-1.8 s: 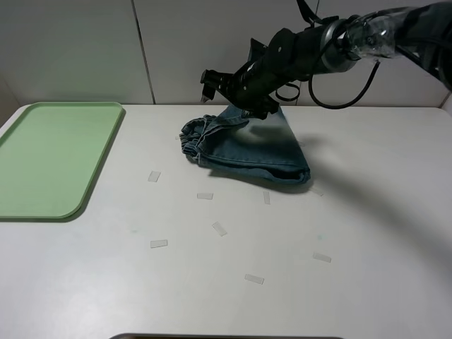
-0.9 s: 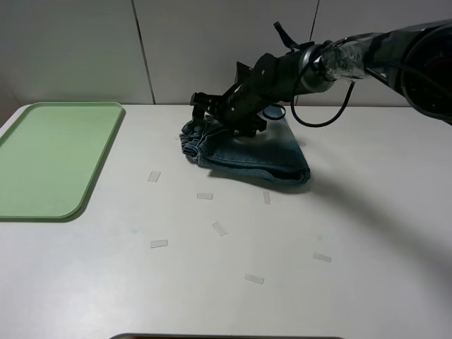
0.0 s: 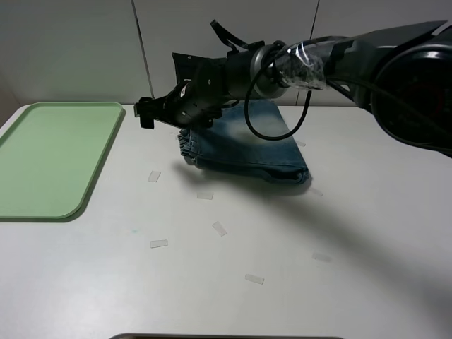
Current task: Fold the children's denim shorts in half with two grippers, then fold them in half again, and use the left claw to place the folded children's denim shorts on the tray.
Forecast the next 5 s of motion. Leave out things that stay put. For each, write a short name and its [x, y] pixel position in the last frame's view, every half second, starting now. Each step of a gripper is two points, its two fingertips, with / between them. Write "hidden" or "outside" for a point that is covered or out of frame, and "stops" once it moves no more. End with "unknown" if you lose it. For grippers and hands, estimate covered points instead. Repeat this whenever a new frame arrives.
right gripper: [136, 115]/[147, 128] [147, 107]/[160, 119] [208, 101]/[223, 104] [285, 106]/[307, 109] outside outside outside outside outside outside outside

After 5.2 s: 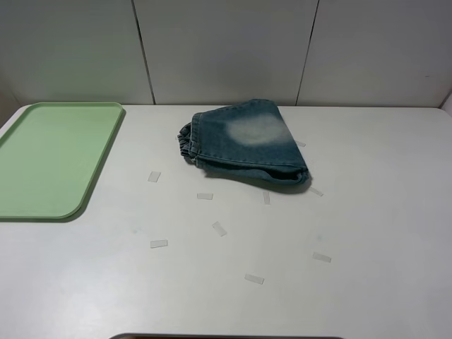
left gripper: outside outside outside outside [89, 154]/[41, 173] [131, 138]/[88, 156] [154, 136]/[119, 151] [169, 134]/[137, 149] [181, 134]/[150, 149] [192, 133]/[163, 149] [203, 133]/[176, 149]

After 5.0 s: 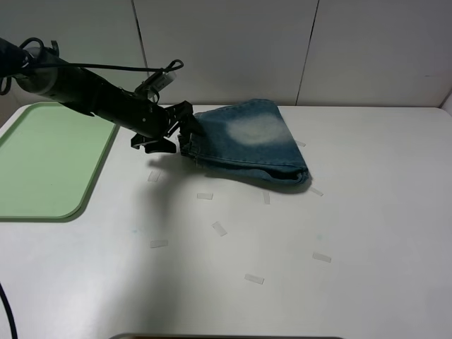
denim shorts: [246, 142] [247, 142] [249, 141] [249, 143] [241, 149] [189, 162] [147, 157] [117, 155] [86, 152] [60, 151] [50, 152]
left gripper: [203, 133]/[176, 149] [212, 138]/[187, 152] [210, 142]/[195, 153] [204, 145]/[199, 149] [196, 144]/[192, 148] [151, 142]/[145, 144] [113, 138]/[107, 139] [79, 135]/[72, 136] [45, 132]/[38, 134] [17, 129]/[10, 131] [14, 128]/[7, 130]

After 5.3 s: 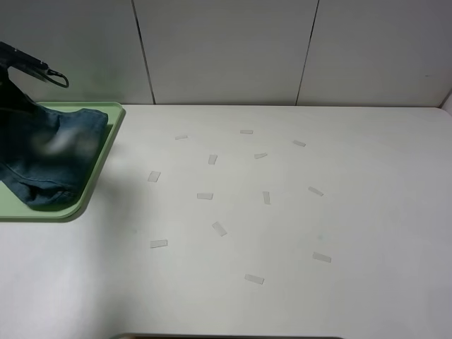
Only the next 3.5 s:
left gripper: [13, 127]/[5, 129] [9, 106]/[1, 101] [4, 74]/[0, 72] outside outside outside outside outside

